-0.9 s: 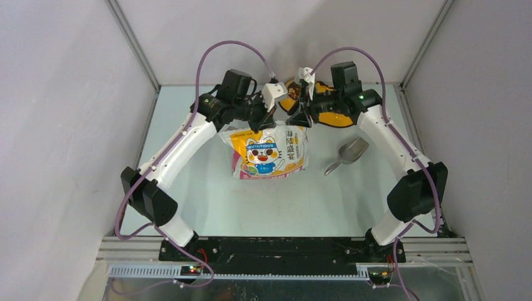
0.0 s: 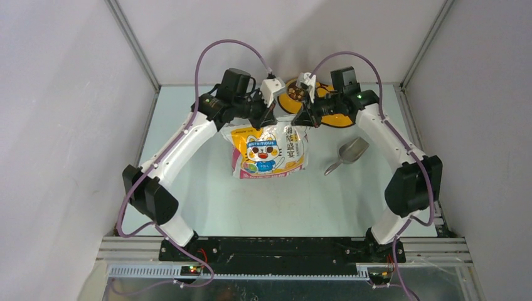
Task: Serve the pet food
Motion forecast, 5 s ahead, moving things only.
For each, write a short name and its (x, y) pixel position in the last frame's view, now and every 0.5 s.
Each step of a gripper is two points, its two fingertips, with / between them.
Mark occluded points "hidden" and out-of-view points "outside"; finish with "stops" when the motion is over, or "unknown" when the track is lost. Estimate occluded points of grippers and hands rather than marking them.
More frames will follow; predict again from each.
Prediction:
robot's left gripper: (276, 122)/(276, 122) (284, 117)/(287, 125) (289, 118)/(291, 122) (290, 121)/(290, 121) (287, 123)/(287, 123) (277, 123)/(277, 123) (268, 122)/(269, 124) (268, 123)/(268, 124) (256, 117)/(259, 123) (254, 124)/(254, 124) (243, 118)/(248, 126)
robot's right gripper: (292, 122)/(292, 122) (292, 122)/(292, 122) (292, 122)/(292, 122) (293, 122)/(293, 122) (293, 123)/(293, 123) (293, 122)/(293, 122) (292, 121)/(293, 118) (282, 121)/(283, 115) (288, 119)/(289, 114) (290, 119)/(292, 112) (300, 118)/(302, 110)

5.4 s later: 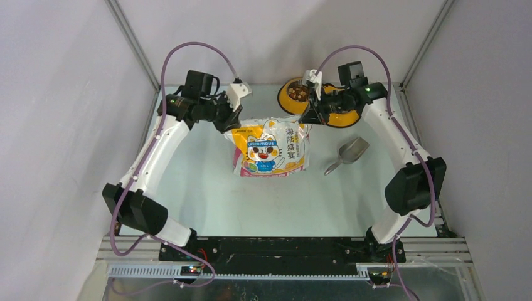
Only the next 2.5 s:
pet food bag with cartoon cat: (270, 146) (270, 146) (269, 146) (253, 143) stops
robot's left gripper: (238, 123)/(240, 125) (231, 123)/(235, 130) (230, 131)/(230, 131) (213, 123)/(213, 123) (195, 101)/(214, 117) (163, 119)/(189, 129)
robot's right gripper: (299, 121)/(299, 121) (299, 119)/(299, 119) (298, 119)/(298, 119) (282, 118)/(282, 118) (278, 121)/(286, 104) (333, 115)/(353, 98)

